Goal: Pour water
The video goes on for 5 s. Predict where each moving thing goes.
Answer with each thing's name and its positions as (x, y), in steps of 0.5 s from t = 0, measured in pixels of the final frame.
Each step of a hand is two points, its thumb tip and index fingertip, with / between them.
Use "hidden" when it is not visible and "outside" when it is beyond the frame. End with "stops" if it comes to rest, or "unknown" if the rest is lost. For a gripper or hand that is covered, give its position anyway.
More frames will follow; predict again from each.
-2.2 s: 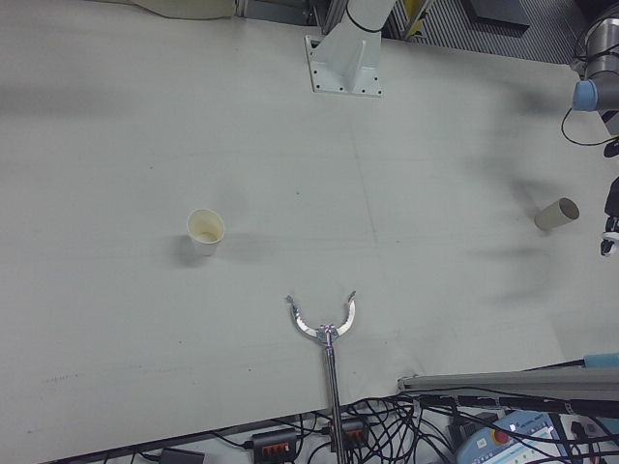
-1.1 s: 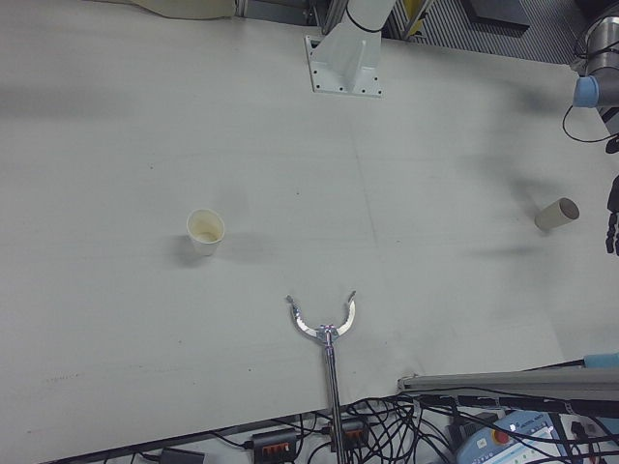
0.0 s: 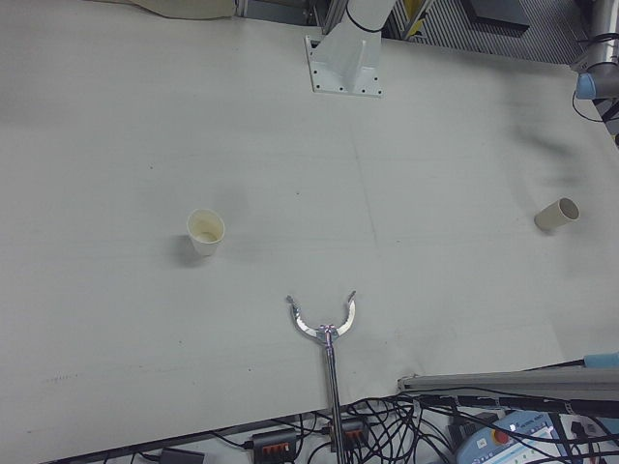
right robot hand: outside outside outside (572, 175)/(617, 230) (551, 188)/(591, 239) (545, 194)/(581, 244) (546, 197)/(578, 246) (547, 200)/(575, 249) (547, 201)/(566, 240) (547, 200)/(560, 230) (548, 198)/(557, 223)

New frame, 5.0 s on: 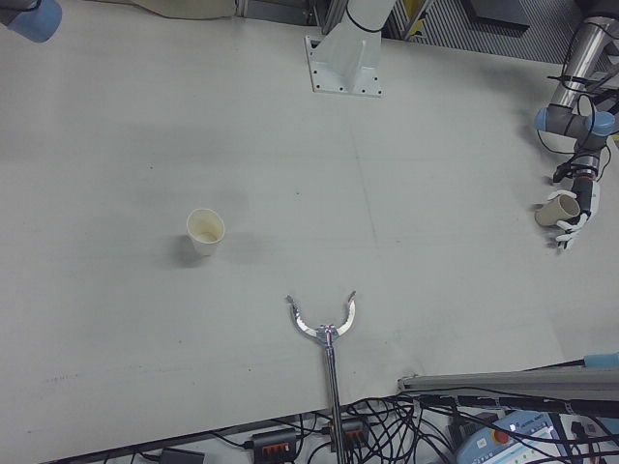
beige paper cup: (558, 211) (559, 210) (563, 210) (566, 205) (571, 201) (579, 199) (586, 196) stops
left robot hand: outside outside outside outside (63, 182)/(14, 288) (110, 194)/(54, 297) (155, 205)/(93, 305) (176, 201)/(124, 294) (197, 197)/(154, 283) (206, 197)/(165, 280) (212, 198)/(172, 280)
right robot hand: (548, 198)/(557, 223) (550, 199)/(556, 221) (552, 199)/(560, 220) (555, 195)/(564, 217) (561, 190)/(570, 214) (570, 187)/(578, 211) (579, 185)/(586, 209) stops

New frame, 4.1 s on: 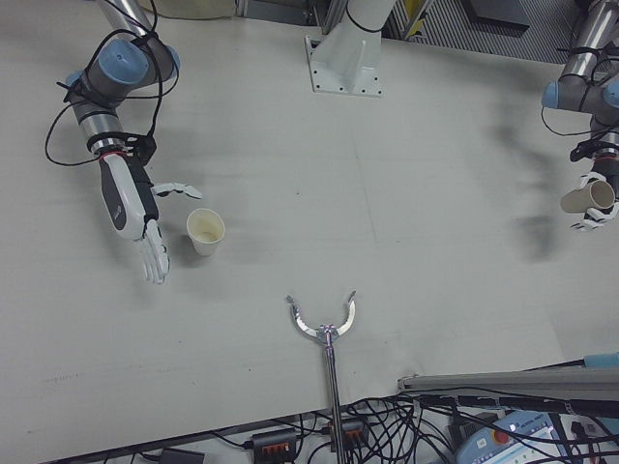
left robot hand: (201, 196)/(160, 281) (207, 197)/(166, 280) (213, 198)/(173, 279) (219, 199)/(180, 278) (218, 200)/(179, 278) (218, 200)/(178, 277) (215, 201)/(172, 278) (212, 204)/(167, 283) (218, 211)/(173, 290) (224, 216)/(180, 297) (230, 215)/(188, 296)

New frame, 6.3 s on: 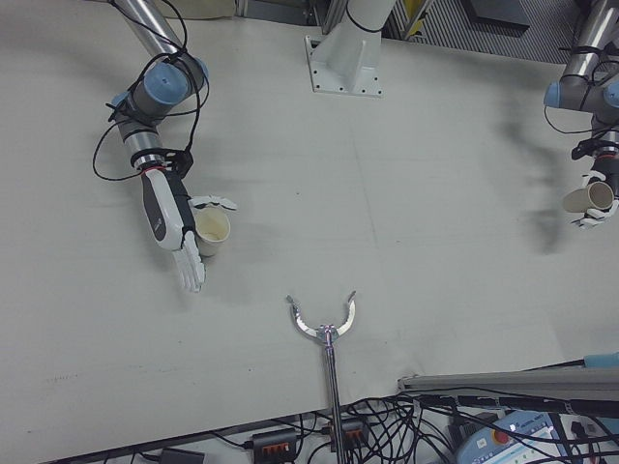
white paper cup: (211, 230) (215, 230) (218, 229) (217, 230) (217, 231) (238, 223) (269, 211) (301, 200) (323, 194) (341, 191) (364, 184)
beige paper cup: (588, 197) (588, 197) (588, 197) (588, 197) (588, 197) (585, 196) (580, 194) (575, 192) (530, 183) (469, 172) (421, 162)
left robot hand: (236, 208)/(197, 291) (238, 207)/(200, 289) (239, 207)/(205, 285) (236, 211)/(215, 273) (232, 214)/(226, 260) (252, 206)/(253, 247) (284, 192)/(289, 233) (315, 178)/(325, 219) (336, 172)/(350, 212) (352, 168)/(371, 207) (373, 161)/(395, 198)
right robot hand: (583, 187)/(588, 211) (583, 187)/(588, 211) (583, 187)/(588, 211) (583, 187)/(588, 211) (583, 187)/(588, 211) (579, 185)/(585, 209) (573, 182)/(579, 206) (568, 179)/(574, 204) (522, 168)/(525, 194) (461, 155)/(459, 182) (413, 145)/(407, 172)

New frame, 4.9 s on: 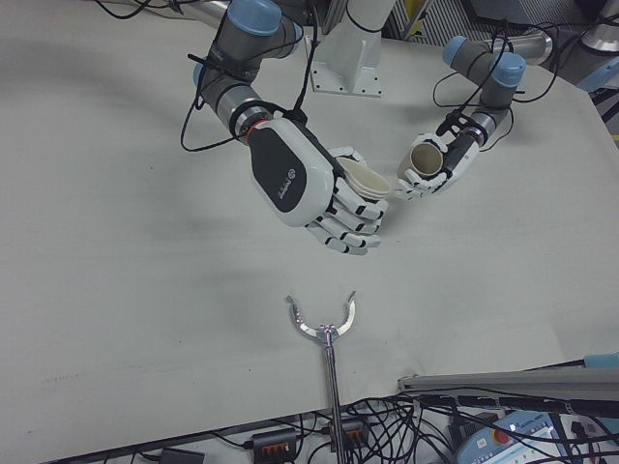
white paper cup: (356, 188) (393, 166) (415, 147) (422, 137) (422, 134) (422, 130) (406, 137) (389, 144) (353, 143) (297, 154) (244, 202)
beige paper cup: (421, 162) hidden hidden (419, 165) (422, 165) (425, 165) (443, 175) (461, 185) (506, 199) (564, 209) (595, 205)
left robot hand: (366, 165)/(387, 204) (402, 144)/(427, 175) (427, 123)/(453, 145) (436, 111)/(464, 128) (436, 108)/(464, 122) (437, 104)/(465, 116) (426, 106)/(454, 126) (416, 108)/(443, 137) (376, 111)/(403, 157) (315, 131)/(334, 195) (268, 182)/(268, 245)
right robot hand: (413, 145)/(407, 172) (412, 144)/(406, 172) (411, 145)/(405, 173) (412, 145)/(406, 173) (415, 146)/(409, 172) (417, 147)/(411, 172) (434, 157)/(431, 184) (452, 168)/(451, 196) (498, 182)/(500, 212) (559, 194)/(564, 223) (588, 192)/(598, 219)

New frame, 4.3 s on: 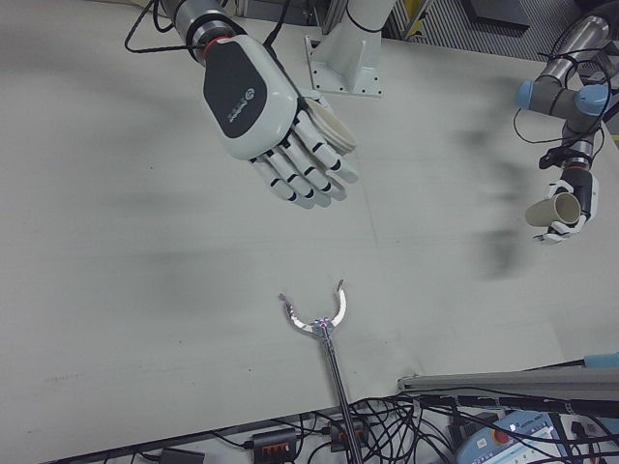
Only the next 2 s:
white paper cup: (315, 137) (263, 185) (218, 220) (210, 193) (201, 167)
beige paper cup: (553, 210) (584, 207) (610, 204) (614, 202) (617, 201)
left robot hand: (331, 113)/(357, 178) (285, 164)/(291, 228) (246, 205)/(236, 268) (242, 202)/(231, 266) (237, 199)/(226, 264)
right robot hand: (548, 194)/(552, 224) (578, 193)/(586, 220) (603, 191)/(615, 216) (610, 189)/(617, 215) (616, 188)/(617, 214)

